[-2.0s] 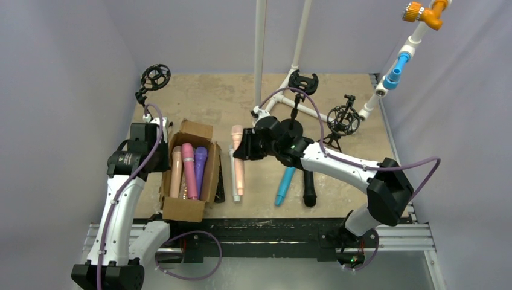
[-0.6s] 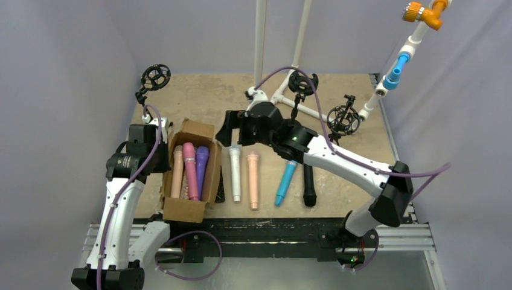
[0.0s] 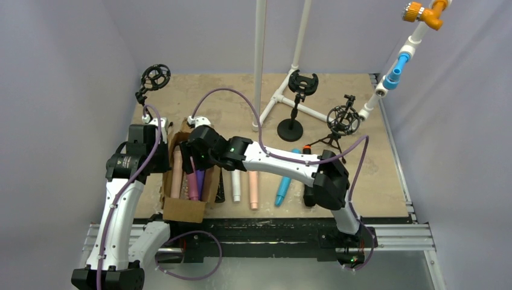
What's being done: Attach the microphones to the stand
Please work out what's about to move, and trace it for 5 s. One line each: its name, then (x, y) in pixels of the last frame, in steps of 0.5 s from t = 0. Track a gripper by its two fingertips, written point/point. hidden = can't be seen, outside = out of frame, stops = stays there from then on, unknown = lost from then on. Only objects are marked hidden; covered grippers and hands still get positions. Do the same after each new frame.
pink microphone: (190, 171) (190, 173) (194, 165) (247, 156) (264, 173) (263, 178) (265, 178) stops
robot's right gripper: (184, 167)/(200, 162) (183, 174)/(192, 171) (188, 165)/(195, 163) (241, 150)/(248, 150) (260, 166)/(267, 166) (255, 163)/(271, 163) (187, 151)/(201, 148) (189, 172)/(202, 168) (188, 173)/(200, 170) (190, 168)/(198, 167) (181, 157)/(188, 156)

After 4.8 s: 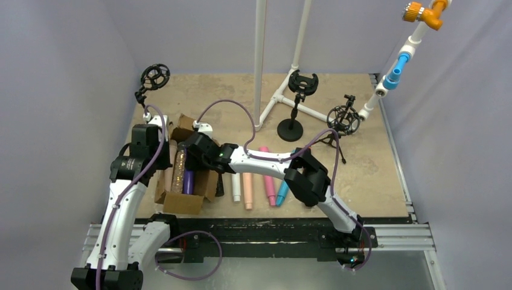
purple microphone: (190, 167) (207, 167) (223, 167) (240, 167) stops
peach microphone: (170, 167) (173, 168) (176, 168) (179, 169) (179, 169) (180, 169) (186, 168) (185, 171) (182, 169) (182, 167) (184, 165)
rose-gold glitter microphone: (179, 168) (183, 169) (187, 170) (190, 171) (190, 171) (191, 171) (196, 171) stops
white microphone: (235, 171) (233, 172) (231, 173) stops
robot's right gripper: (187, 163)/(195, 163) (187, 149)/(194, 148) (241, 142)/(241, 142) (255, 157)/(255, 157) (233, 156)/(241, 155) (177, 160)/(187, 158) (173, 164)/(184, 163) (177, 166)/(188, 164) (181, 166)/(192, 165) (178, 168)/(188, 168) (181, 164)/(189, 163)

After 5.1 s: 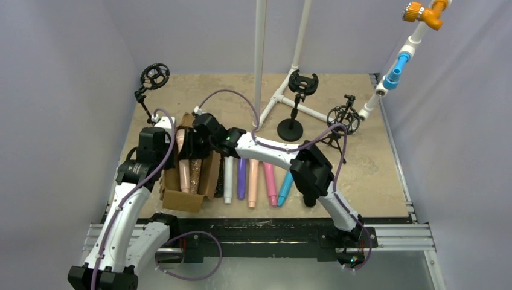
peach microphone: (183, 160) (210, 162) (236, 164) (236, 167) stops
robot's right gripper: (180, 157)/(187, 157) (211, 140)/(218, 140) (234, 158)/(242, 158) (233, 160)/(245, 160) (220, 152)/(231, 152) (188, 162)/(201, 160) (186, 166)/(200, 163) (190, 167)/(203, 164) (190, 166)/(200, 165) (184, 163)/(194, 162) (182, 154)/(191, 153)

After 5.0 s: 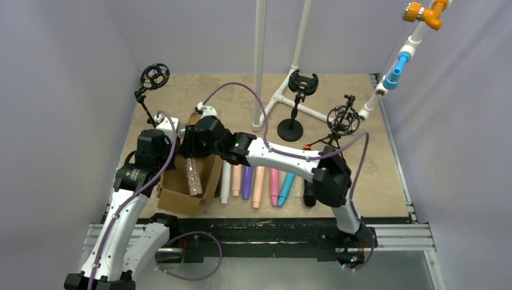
rose-gold glitter microphone: (190, 163) (220, 144) (276, 163) (274, 166) (270, 170) (265, 169) (267, 172) (269, 173) stops
open cardboard box: (190, 166) (190, 159) (202, 145) (214, 107) (221, 83) (218, 90) stops
black tripod stand with shock mount: (156, 111) (156, 111) (156, 111) (156, 111) (156, 111) (156, 111) (156, 111) (156, 111) (155, 110) (155, 114) (160, 130)
robot's left gripper: (168, 155)/(169, 155) (170, 148)/(171, 148) (176, 134)/(177, 134) (188, 93)/(189, 93) (200, 76)/(201, 76) (198, 74)/(221, 79) (179, 80)/(205, 92) (131, 95)/(161, 102) (131, 88)/(153, 95) (140, 93)/(149, 97) (145, 113)/(153, 119)
robot's right gripper: (180, 151)/(189, 150) (209, 133)/(218, 133) (270, 155)/(279, 155) (269, 158)/(278, 159) (265, 160)/(274, 161) (260, 159)/(269, 159) (259, 158)/(272, 159) (259, 158)/(275, 159) (259, 153)/(275, 154) (258, 154)/(273, 154) (264, 158)/(278, 158)

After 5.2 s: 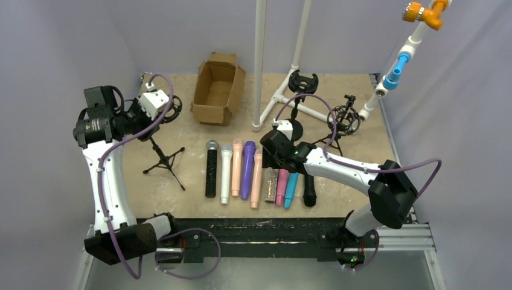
black glitter microphone with silver head: (211, 168) (213, 168) (214, 168) (214, 168) (213, 168) (211, 167) (214, 151) (224, 104) (198, 85) (188, 88) (189, 89)
black tripod stand with shock mount: (163, 137) (179, 144) (182, 145) (181, 143) (179, 139) stops
robot's left gripper: (152, 119)/(159, 126) (171, 122)/(175, 131) (173, 118)/(180, 134) (164, 106)/(180, 128) (155, 99)/(178, 111) (155, 101)/(178, 112) (157, 99)/(179, 111) (175, 108)/(191, 123) (189, 114)/(202, 132) (194, 119)/(198, 125) (192, 118)/(199, 129)
robot's right gripper: (266, 161)/(280, 161) (265, 159)/(280, 159) (223, 158)/(239, 156) (207, 167)/(222, 163) (205, 169)/(219, 166) (207, 170)/(215, 168) (207, 154)/(216, 152) (215, 101)/(225, 100) (187, 93)/(198, 89) (173, 100)/(189, 90) (176, 94)/(183, 88)

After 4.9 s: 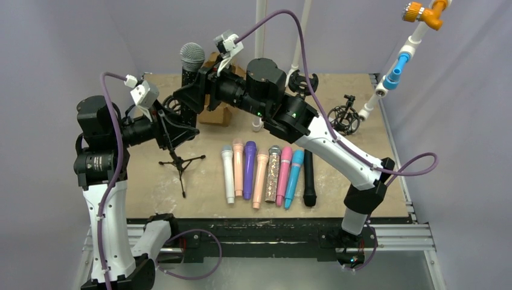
black glitter microphone with silver head: (190, 91) (185, 79) (178, 66) (171, 72) (172, 75) (173, 77) (176, 83) (179, 86) (180, 88) (179, 93) (178, 97)
robot's left gripper: (193, 120)/(198, 128) (157, 104)/(179, 121) (158, 126)/(172, 137) (163, 129)/(169, 135) (164, 130)/(170, 137) (165, 130)/(171, 137) (166, 129)/(172, 135) (164, 122)/(171, 127) (162, 121)/(169, 126) (163, 127)/(169, 132) (165, 136)/(169, 139)
robot's right gripper: (174, 93)/(186, 84) (172, 82)/(182, 74) (165, 62)/(175, 54) (157, 73)/(166, 65) (160, 78)/(169, 69) (161, 80)/(169, 71) (165, 91)/(173, 81) (169, 91)/(177, 82) (167, 91)/(175, 82) (166, 97)/(174, 89) (167, 107)/(181, 94)

